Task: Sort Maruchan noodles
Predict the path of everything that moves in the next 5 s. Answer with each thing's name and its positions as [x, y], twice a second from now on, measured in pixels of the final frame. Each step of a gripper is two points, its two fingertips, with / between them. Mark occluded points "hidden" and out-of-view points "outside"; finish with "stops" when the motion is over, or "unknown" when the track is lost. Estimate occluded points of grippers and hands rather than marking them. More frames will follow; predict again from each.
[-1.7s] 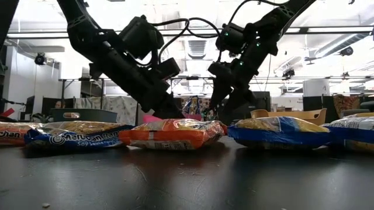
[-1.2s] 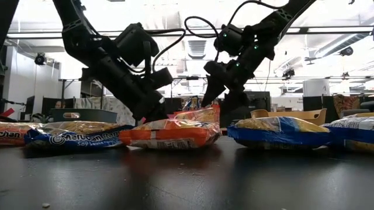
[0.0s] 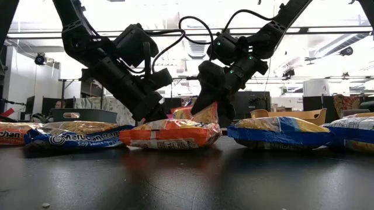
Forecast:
orange ramen packet: [196, 117] [224, 104] [252, 92] [280, 79] [295, 92] [304, 104] [306, 110] [308, 111] hidden hidden hidden
left gripper: [171, 127]/[169, 125] [169, 97]/[168, 95] [168, 67]/[167, 65] [167, 37]/[167, 35] [167, 38]/[167, 36] [167, 39]/[167, 37] stops
right gripper: [192, 114]/[207, 121] [220, 100]/[232, 105] [247, 86]/[258, 89] [275, 72]/[283, 73] [289, 87]/[298, 85] [298, 101]/[306, 97] [301, 108]/[310, 102] [304, 101]/[315, 95] [290, 87]/[299, 85] [271, 83]/[277, 84] [276, 97]/[280, 98]

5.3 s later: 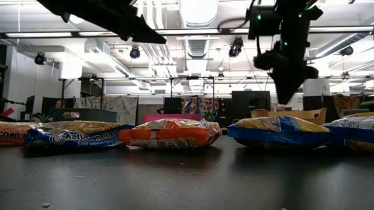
red ramen packet: hidden hidden [244, 131] [244, 131] [228, 131] [213, 130] [210, 130] [210, 130] [210, 130] [211, 125] [216, 104]
left gripper: [167, 42]/[166, 40] [167, 42]/[166, 40] [167, 44]/[166, 41] [170, 58]/[172, 55] [172, 74]/[176, 69] [178, 94]/[183, 89] [189, 105]/[185, 104] [201, 112]/[187, 116] [211, 118]/[190, 126] [214, 115]/[199, 122] [212, 92]/[204, 97]
right gripper: [280, 104]/[285, 105] [296, 125]/[300, 125] [267, 112]/[270, 111] [275, 119]/[278, 119] [253, 126]/[256, 126] [239, 127]/[243, 128] [237, 127]/[241, 128] [237, 127]/[241, 128] [237, 127]/[240, 128] [236, 118]/[239, 119] [232, 74]/[235, 77]

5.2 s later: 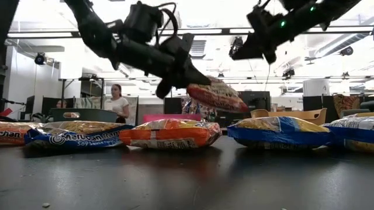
red ramen packet: [217, 95] [183, 78] [129, 79] [109, 89] [99, 97] [97, 103] [98, 105] [100, 106] [98, 107] [94, 108] [94, 108]
left gripper: [211, 83]/[206, 86] [180, 66]/[175, 69] [128, 66]/[123, 68] [111, 76]/[105, 77] [103, 86]/[95, 85] [101, 94]/[94, 91] [107, 96]/[99, 93] [112, 97]/[104, 95] [116, 97]/[102, 92] [111, 95]/[94, 90] [106, 97]/[90, 95]
right gripper: [231, 57]/[233, 59] [237, 30]/[239, 33] [237, 37]/[238, 40] [235, 49]/[237, 52] [231, 58]/[234, 61] stops

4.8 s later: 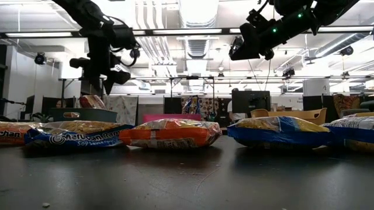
red ramen packet: [94, 108] [94, 108] [96, 109] [100, 110] [104, 112] [106, 112] stops
left gripper: [108, 95]/[91, 93] [102, 101]/[88, 97] [103, 105]/[91, 102] [107, 109]/[99, 107] [112, 113]/[106, 112] [127, 110]/[123, 109] [148, 101]/[145, 100] [176, 87]/[173, 87] [178, 97]/[176, 96] stops
right gripper: [230, 57]/[232, 60] [230, 58]/[232, 61] [230, 58]/[232, 60] [229, 56]/[232, 59] [229, 55]/[231, 58] [228, 54]/[231, 57] [228, 54]/[231, 57] [228, 54]/[231, 57] [224, 48]/[226, 52] [224, 48]/[227, 52] [226, 50]/[229, 54]

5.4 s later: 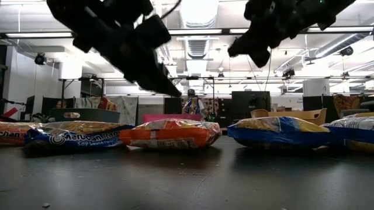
orange ramen packet: [171, 134] [181, 132] [182, 131] [181, 131] [181, 131] [181, 131] [182, 130] [183, 129] [181, 128] [180, 126] [178, 122]
left gripper: [181, 96]/[179, 97] [180, 116]/[177, 117] [173, 103]/[170, 105] [171, 105]/[169, 106] [171, 111]/[169, 113] [164, 116]/[162, 117] [165, 122]/[163, 123] [167, 128]/[164, 131] [165, 127]/[163, 130] [163, 127]/[161, 130] [160, 116]/[158, 118]
right gripper: [227, 51]/[230, 56] [224, 75]/[228, 79] [220, 87]/[224, 92] [207, 98]/[215, 106] [192, 108]/[205, 121] [190, 112]/[203, 124] [191, 114]/[205, 124] [190, 116]/[206, 125] [183, 116]/[199, 126] [176, 117]/[193, 128] [177, 114]/[189, 123]

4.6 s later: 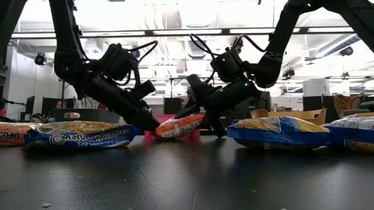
orange ramen packet: [179, 126] [178, 121] [212, 92] [241, 70] [253, 80] [265, 91] [271, 100] [268, 105] [263, 107] stops
left gripper: [163, 127]/[161, 130] [159, 114]/[157, 116] [155, 107]/[154, 109] [153, 101]/[151, 104] stops
right gripper: [175, 117]/[192, 128] [177, 114]/[188, 121] [208, 85]/[217, 92] [235, 64]/[243, 70] [247, 75]/[256, 78] [259, 86]/[268, 86] [266, 97]/[275, 93] [263, 104]/[273, 99] [255, 101]/[268, 97] [253, 107]/[268, 103] [257, 87]/[263, 86]

